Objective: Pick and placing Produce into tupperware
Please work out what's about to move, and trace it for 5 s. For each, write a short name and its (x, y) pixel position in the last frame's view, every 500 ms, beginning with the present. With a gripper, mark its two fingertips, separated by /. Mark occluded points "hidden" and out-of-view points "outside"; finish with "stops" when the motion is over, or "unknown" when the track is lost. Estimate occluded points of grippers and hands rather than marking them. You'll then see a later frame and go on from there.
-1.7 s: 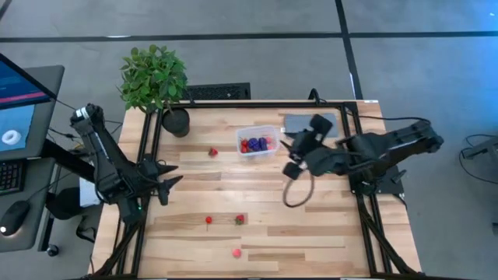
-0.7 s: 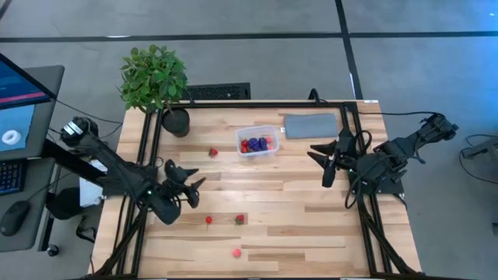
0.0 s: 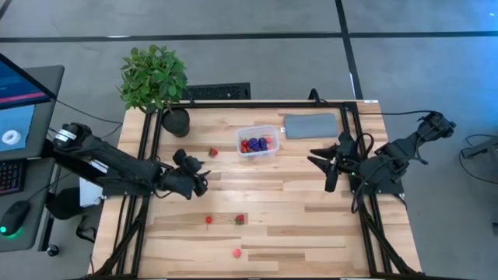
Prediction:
robot's left gripper: (205, 163)/(210, 171) (202, 160)/(207, 167) (202, 149)/(206, 156) (204, 147)/(208, 156) (209, 145)/(213, 157) (216, 147)/(220, 159) (217, 148)/(221, 158) (215, 150)/(219, 160) (215, 150)/(218, 158) stops
robot's right gripper: (308, 157)/(311, 150) (308, 154)/(311, 148) (307, 149)/(311, 143) stops

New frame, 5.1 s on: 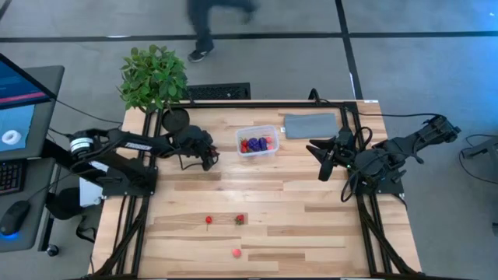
red strawberry: (213, 152) (216, 149) (221, 149) (230, 139) (252, 141) (257, 141) (255, 142) (252, 146) stops
robot's left gripper: (217, 149)/(219, 154) (221, 147)/(222, 152) (228, 145)/(230, 151) (236, 137)/(238, 143) (259, 139)/(260, 145) (263, 139)/(264, 145) (262, 139)/(264, 144) (262, 137)/(264, 146) (265, 136)/(265, 146) (243, 143)/(243, 154) (225, 161)/(226, 172)
robot's right gripper: (307, 146)/(310, 140) (303, 150)/(307, 143) (301, 150)/(305, 144) (301, 150)/(305, 144) (300, 149)/(304, 143) (301, 154)/(304, 148) (301, 154)/(304, 147) (301, 154)/(304, 147) (301, 154)/(304, 148) (300, 161)/(303, 154) (293, 165)/(295, 160)

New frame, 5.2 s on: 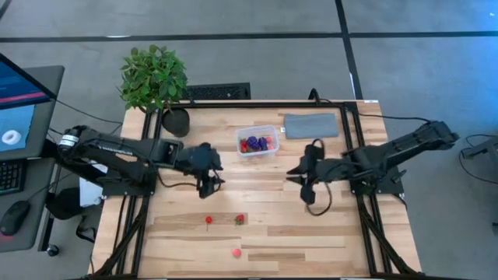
robot's left gripper: (223, 170)/(224, 181) (208, 182)/(210, 194) (187, 188)/(191, 200) (190, 206)/(193, 218) (195, 214)/(196, 224) (202, 212)/(202, 223) (205, 210)/(205, 220) (207, 210)/(207, 220) (209, 212)/(208, 223) stops
robot's right gripper: (286, 178)/(287, 172) (270, 188)/(271, 182) (262, 200)/(262, 194) (258, 190)/(259, 184) (261, 191)/(262, 185) (260, 188)/(261, 182) stops

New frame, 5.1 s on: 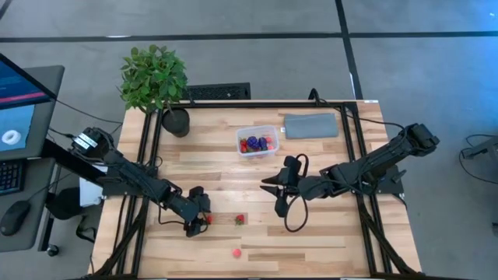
red cherry with stem: (209, 220) (209, 220) (210, 221) (211, 221) (212, 221) (212, 219) (217, 208) (224, 183) (230, 165) (237, 147) (257, 149)
robot's left gripper: (211, 213)/(210, 223) (211, 214)/(209, 224) (214, 218)/(213, 227) (213, 218)/(212, 226) (213, 218)/(213, 225) (214, 218)/(213, 223) (220, 207)/(220, 212) (227, 179)/(227, 184) (233, 161)/(234, 166) (237, 143)/(238, 148) (263, 144)/(265, 149)
robot's right gripper: (261, 187)/(262, 180) (260, 185)/(262, 179) (260, 184)/(262, 178) (260, 184)/(262, 178) (260, 184)/(262, 178) (260, 184)/(262, 178) (260, 184)/(262, 178) (262, 190)/(263, 184) (265, 189)/(267, 182) (280, 176)/(281, 169) (286, 179)/(287, 172)

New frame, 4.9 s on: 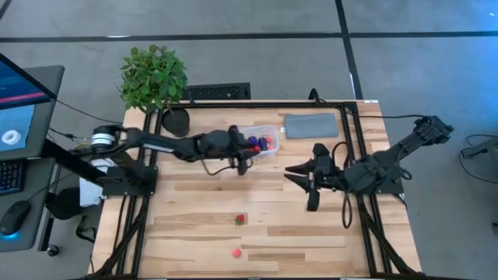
robot's left gripper: (257, 146)/(259, 151) (269, 135)/(272, 140) (266, 131)/(269, 135) (264, 134)/(267, 138) (264, 132)/(268, 139) (270, 149)/(273, 157) (273, 171)/(271, 181) (258, 190)/(255, 200) (240, 210)/(237, 220) (222, 206)/(221, 217) (210, 203)/(212, 214)
robot's right gripper: (285, 175)/(286, 169) (296, 187)/(297, 180) (312, 187)/(313, 179) (313, 188)/(314, 180) (313, 188)/(314, 180) (313, 188)/(314, 181) (313, 187)/(315, 180) (301, 196)/(304, 190) (278, 215)/(280, 209) (268, 225)/(269, 219) (260, 218)/(262, 209)

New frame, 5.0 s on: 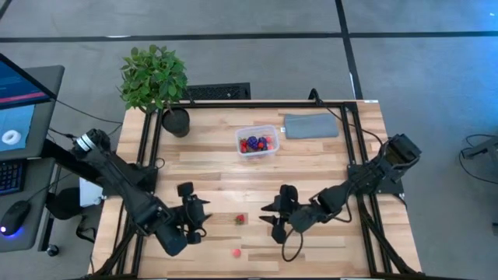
red strawberry: (240, 219) (240, 219) (240, 219) (240, 220) (241, 220) (242, 220) (244, 213) (246, 206) (247, 187) (247, 159) (247, 136)
robot's left gripper: (210, 203)/(212, 214) (223, 213)/(224, 222) (233, 211)/(234, 223) (239, 213)/(241, 227) (243, 215)/(245, 230) (241, 214)/(243, 224) (241, 214)/(243, 221) (247, 210)/(248, 217) (252, 177)/(255, 184) (251, 143)/(254, 149) (248, 133)/(252, 138)
robot's right gripper: (260, 218)/(262, 209) (273, 209)/(275, 197) (278, 206)/(281, 193) (280, 206)/(282, 194) (281, 208)/(283, 196) (281, 207)/(283, 195) (281, 207)/(283, 195) (281, 207)/(283, 195) (281, 207)/(283, 195) (280, 205)/(283, 193) (278, 198)/(281, 186)

